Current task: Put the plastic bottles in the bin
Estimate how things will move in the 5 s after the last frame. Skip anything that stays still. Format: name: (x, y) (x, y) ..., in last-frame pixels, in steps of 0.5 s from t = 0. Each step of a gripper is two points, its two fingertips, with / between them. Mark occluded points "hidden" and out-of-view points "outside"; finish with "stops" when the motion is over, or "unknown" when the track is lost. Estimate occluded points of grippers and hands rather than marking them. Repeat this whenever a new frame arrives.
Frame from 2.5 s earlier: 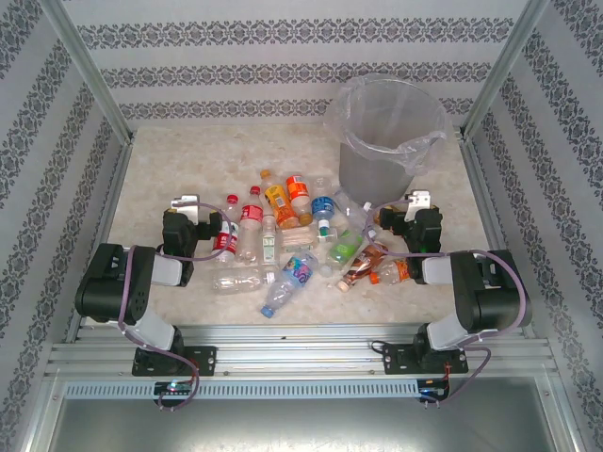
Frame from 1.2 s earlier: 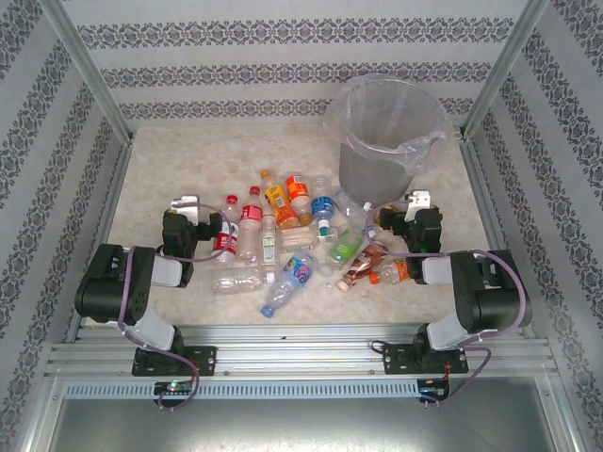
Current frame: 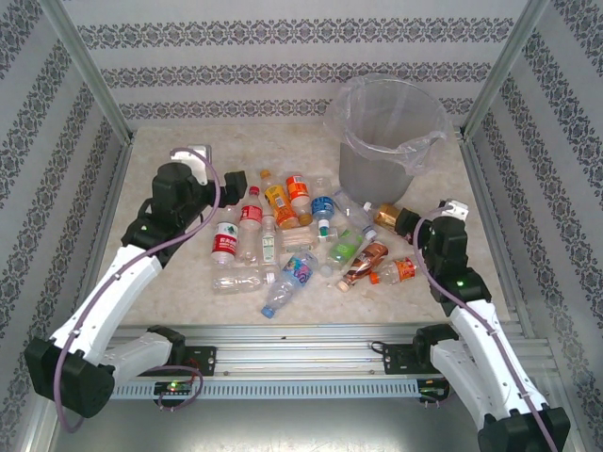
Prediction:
small clear bottle with orange cap and label: (394, 271) (394, 271) (394, 271) (394, 271) (394, 271) (395, 270) (401, 267) (408, 246) (410, 201) (411, 148) (399, 119)
robot's left gripper: (204, 171)/(240, 173) (254, 177)/(282, 193) (285, 183)/(304, 206) (301, 207)/(317, 236) (299, 209)/(317, 237) (297, 207)/(316, 235) (297, 206)/(316, 235) (297, 203)/(315, 232) (292, 195)/(311, 226) (280, 193)/(302, 221) (283, 209)/(306, 235)
robot's right gripper: (408, 212)/(441, 225) (416, 235)/(443, 255) (400, 259)/(423, 280) (400, 259)/(420, 281) (398, 257)/(416, 278) (397, 256)/(413, 274) (403, 250)/(417, 264) (412, 224)/(429, 234) (404, 170)/(424, 174) (407, 116)/(428, 118) (397, 91)/(416, 94)

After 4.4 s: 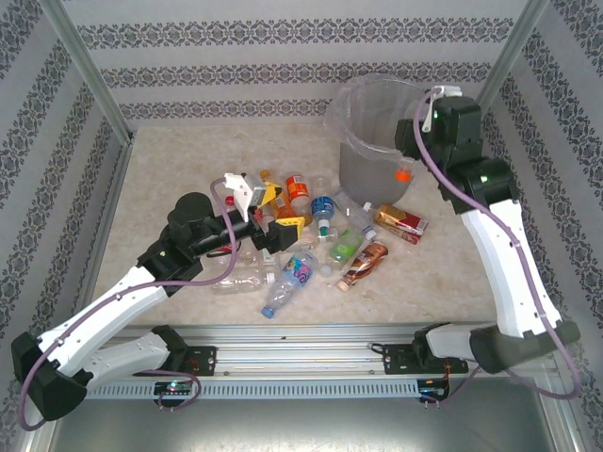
small clear bottle with orange cap and label: (414, 153) (401, 125) (393, 122) hidden hidden hidden hidden hidden hidden hidden hidden
robot's left gripper: (282, 191)/(304, 219) (282, 207)/(305, 232) (285, 215)/(308, 240) (284, 219)/(307, 244) (283, 219)/(306, 244) (278, 219)/(303, 241) (252, 216)/(284, 229) (237, 225)/(272, 235) (221, 237)/(256, 240) (202, 238)/(235, 235) (208, 243)/(234, 241)
robot's right gripper: (407, 126)/(429, 129) (400, 93)/(420, 95) (391, 100)/(408, 103) (381, 124)/(397, 126) (377, 139)/(395, 142) (372, 143)/(399, 147) (380, 119)/(409, 125) (383, 147)/(421, 151) (376, 210)/(408, 215) (370, 227)/(396, 233) (368, 232)/(392, 238)

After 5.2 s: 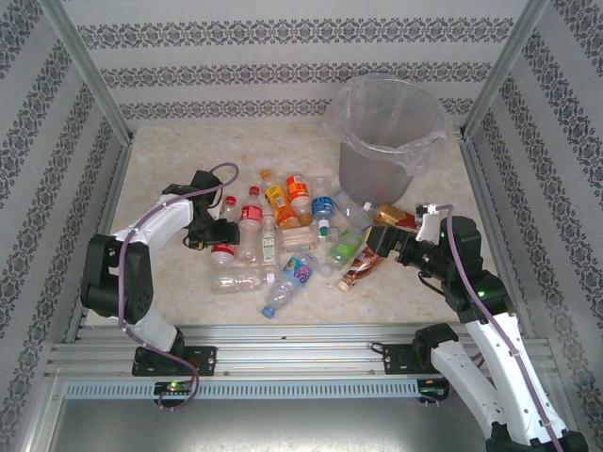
water bottle with red cap and label: (225, 234) (225, 234) (225, 234) (225, 232) (224, 192) (265, 201) (306, 209) (316, 211) (348, 189) (384, 157) (408, 107)
robot's left gripper: (208, 245)/(233, 244) (211, 246)/(234, 245) (213, 246)/(235, 244) (215, 246)/(232, 245) (214, 211)/(232, 210) (264, 221)/(281, 224) (293, 228)/(307, 233) (306, 232)/(320, 237) (304, 219)/(328, 228) (294, 206)/(315, 221) (282, 197)/(304, 214)
robot's right gripper: (368, 232)/(392, 238) (367, 234)/(392, 240) (367, 234)/(391, 241) (367, 234)/(391, 241) (349, 227)/(368, 235) (308, 212)/(326, 217) (301, 208)/(320, 211) (306, 204)/(321, 207) (331, 188)/(344, 191) (382, 139)/(402, 142) (400, 96)/(422, 99)

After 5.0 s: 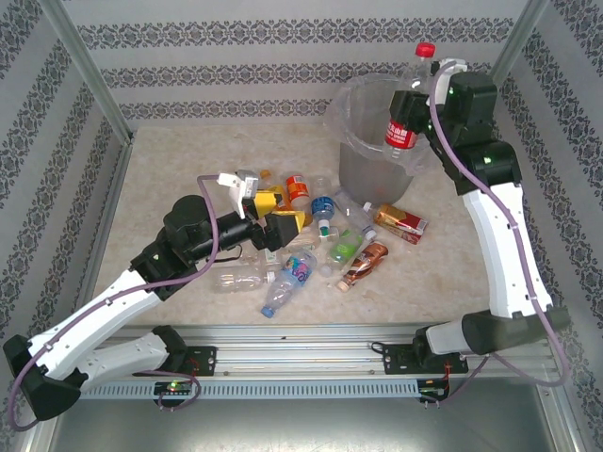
water bottle with red cap and label: (408, 107) (402, 89) (388, 109) (381, 122) (380, 137) (382, 159) stops
robot's left gripper: (282, 197)/(304, 214) (275, 192)/(299, 208) (272, 198)/(298, 213) (271, 199)/(298, 215) (271, 200)/(297, 215) (270, 201)/(297, 216) (261, 213)/(290, 229) (259, 237)/(289, 251) (274, 243)/(300, 258) (280, 239)/(305, 253) (284, 235)/(308, 248)
robot's right gripper: (400, 97)/(422, 100) (395, 77)/(417, 78) (380, 100)/(398, 101) (372, 116)/(391, 118) (368, 122)/(392, 125) (370, 115)/(396, 118) (386, 110)/(416, 113) (387, 176)/(417, 182) (384, 241)/(409, 254) (371, 252)/(393, 268) (362, 247)/(383, 264)

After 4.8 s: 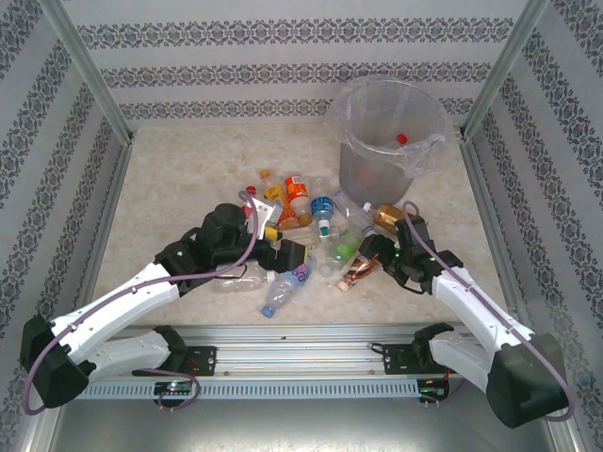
brown coffee bottle: (364, 265) (364, 265) (364, 265) (371, 255) (379, 215) (399, 153) (409, 105) (394, 107) (384, 121) (373, 143) hidden
robot's left gripper: (283, 236)/(307, 250) (284, 235)/(308, 249) (284, 235)/(308, 249) (286, 231)/(310, 244) (295, 220)/(314, 234) (288, 198)/(309, 213) (286, 196)/(308, 209) (287, 196)/(310, 209) (279, 196)/(306, 207) (279, 196)/(305, 207) (274, 198)/(300, 211)
robot's right gripper: (364, 249)/(386, 266) (361, 249)/(381, 264) (362, 252)/(377, 264) (370, 244)/(385, 253) (375, 203)/(392, 207) (396, 139)/(418, 140) (411, 85)/(434, 88) (393, 86)/(412, 92) (382, 107)/(399, 114) (372, 108)/(395, 118) (376, 105)/(402, 113)

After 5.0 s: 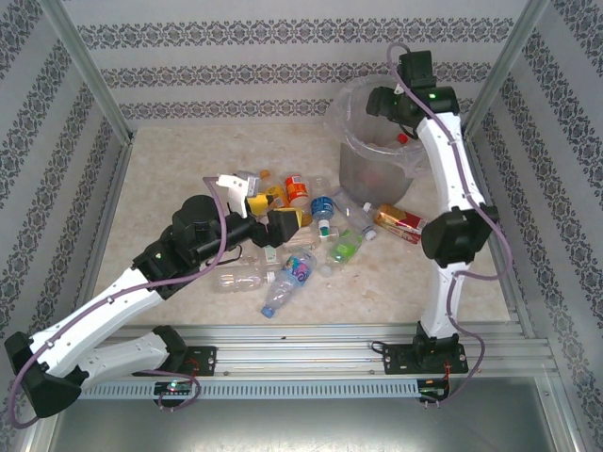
gold and red bottle with white cap: (399, 221) (399, 221) (399, 221) (399, 221) (399, 221) (398, 221) (395, 224) (387, 231) (383, 234) (380, 235) (378, 235)
robot's left gripper: (274, 198)/(300, 211) (275, 211)/(301, 229) (277, 219)/(302, 237) (277, 222)/(301, 239) (279, 223)/(303, 239) stops
robot's right gripper: (376, 106)/(401, 113) (386, 129)/(416, 133) (389, 197)/(417, 203) (394, 209)/(422, 225) (402, 207)/(429, 223) (406, 201)/(431, 215) (396, 207)/(421, 219) (375, 224)/(403, 228) (373, 233)/(400, 234) (370, 241)/(396, 240) (370, 242)/(392, 240)

